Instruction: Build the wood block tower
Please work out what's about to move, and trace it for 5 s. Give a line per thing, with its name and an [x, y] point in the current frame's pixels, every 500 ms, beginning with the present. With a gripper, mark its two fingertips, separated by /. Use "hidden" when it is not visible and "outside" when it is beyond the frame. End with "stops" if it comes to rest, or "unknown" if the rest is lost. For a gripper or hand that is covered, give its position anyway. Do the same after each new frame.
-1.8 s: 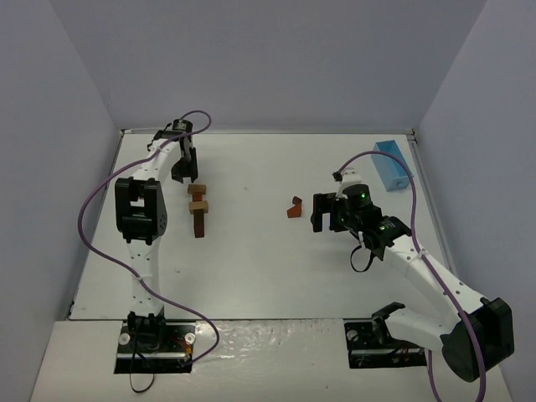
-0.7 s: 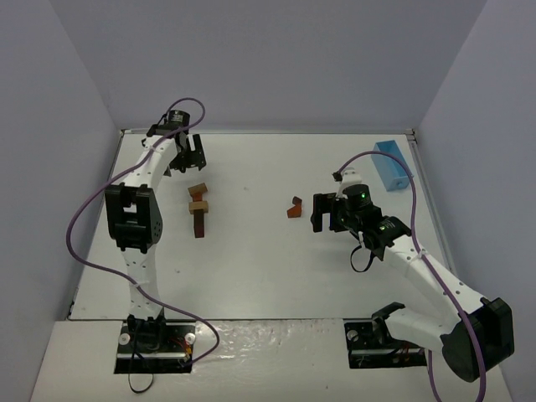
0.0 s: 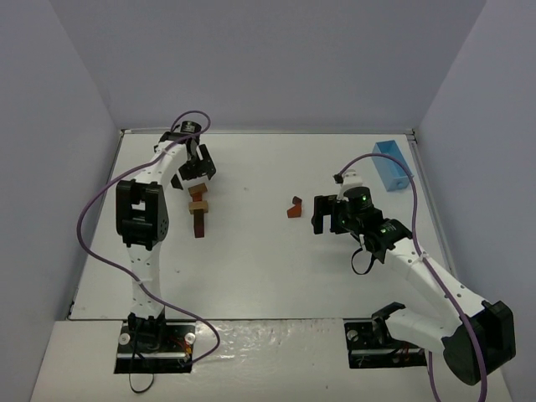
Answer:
reddish-brown wedge block: [295, 211] [295, 211] [295, 211] [295, 211] [295, 211] [295, 211] [295, 211] [295, 211] [295, 211] [287, 213] [276, 219]
left gripper: [181, 189]/[210, 178] [184, 193]/[211, 184] [187, 193]/[208, 187] [187, 193]/[208, 187] [187, 193]/[208, 188] [187, 193]/[208, 189] [185, 192]/[209, 189] [181, 193]/[210, 191] [178, 200]/[209, 202] [175, 215]/[206, 218] [185, 224]/[213, 229]
right gripper: [317, 233]/[338, 233] [317, 233]/[338, 233] [317, 233]/[338, 233] [317, 233]/[338, 233] [317, 233]/[338, 233] [317, 233]/[338, 233] [317, 233]/[338, 233] [313, 229]/[332, 228] [299, 216]/[315, 215] [288, 214]/[300, 213] [288, 213]/[300, 212]

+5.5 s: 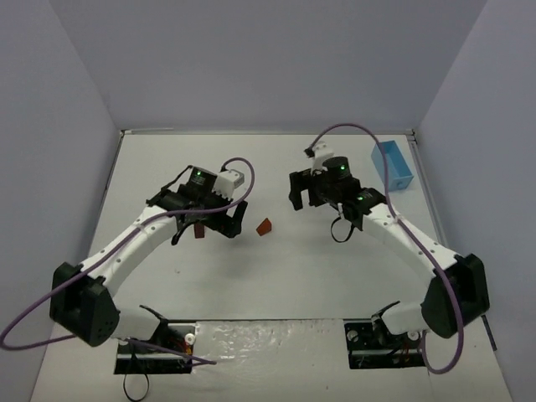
reddish-brown wedge block: [265, 227] [265, 227] [264, 227] [258, 214] [242, 194] [197, 183] [198, 187] stops
left gripper: [209, 224]/[233, 236] [242, 220]/[259, 234] [255, 221]/[267, 231] [251, 211]/[262, 217] [236, 192]/[247, 195] [190, 180]/[202, 178] [192, 185]/[203, 183] [191, 183]/[203, 182] [190, 185]/[202, 183] stops
right gripper: [297, 209]/[317, 206] [321, 226]/[341, 228] [327, 233]/[348, 236] [327, 230]/[348, 232] [327, 224]/[347, 226] stops

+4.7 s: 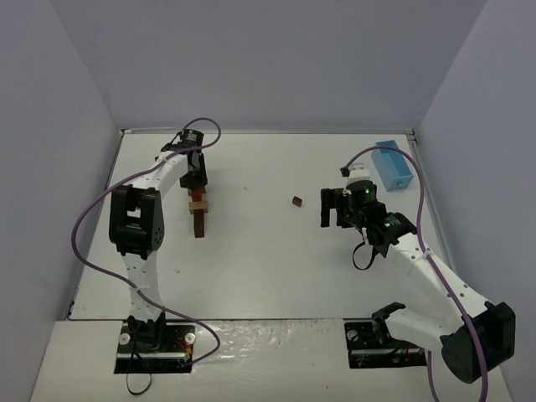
small dark brown block: [297, 201] [297, 201] [297, 201] [297, 201] hidden hidden hidden hidden [258, 239] stops
left gripper: [191, 188]/[203, 187] [191, 189]/[203, 187] [180, 182]/[204, 178] [167, 175]/[198, 171] [165, 208]/[195, 206] [161, 218]/[190, 216] [157, 228]/[186, 226] [157, 235]/[187, 232] [186, 226]/[215, 227] [235, 223]/[261, 233] [247, 229]/[267, 239]
right gripper: [324, 226]/[344, 227] [324, 226]/[344, 227] [322, 227]/[342, 227] [307, 213]/[325, 211] [292, 211]/[303, 208] [277, 215]/[286, 218] [262, 225]/[270, 228] [251, 243]/[263, 236] [285, 230]/[303, 228] [325, 223]/[345, 229] [330, 226]/[350, 232]

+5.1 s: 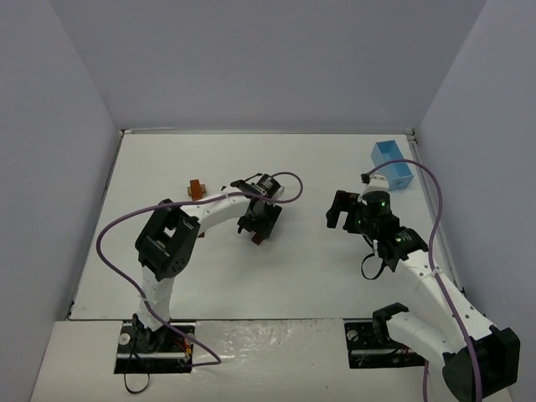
small dark brown block: [258, 239] [256, 239] [251, 236] [217, 207] [202, 204] [198, 204] stops
left gripper: [248, 231]/[266, 240] [250, 237]/[262, 243] [246, 234]/[257, 238] [211, 207]/[222, 208] [196, 203]/[207, 203] [192, 204]/[204, 204] [193, 205]/[204, 205] [192, 207]/[204, 207] [191, 206]/[203, 206] [189, 206]/[204, 206] [185, 198]/[207, 195]

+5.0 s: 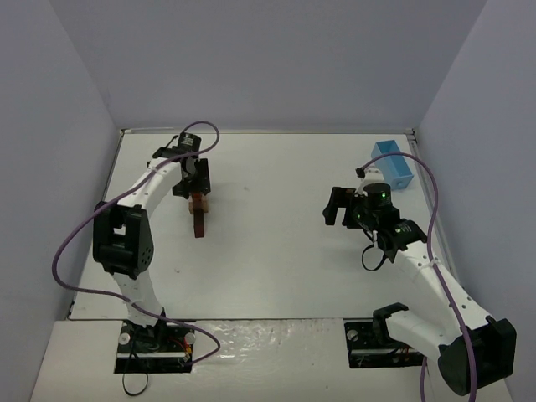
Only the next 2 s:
left gripper: [184, 198]/[207, 194] [147, 181]/[177, 176] [118, 225]/[148, 217] [113, 251]/[142, 241] [114, 256]/[142, 246]
right gripper: [328, 224]/[348, 228] [346, 199]/[368, 203] [380, 203]/[404, 212] [382, 211]/[406, 220] [381, 214]/[404, 223]

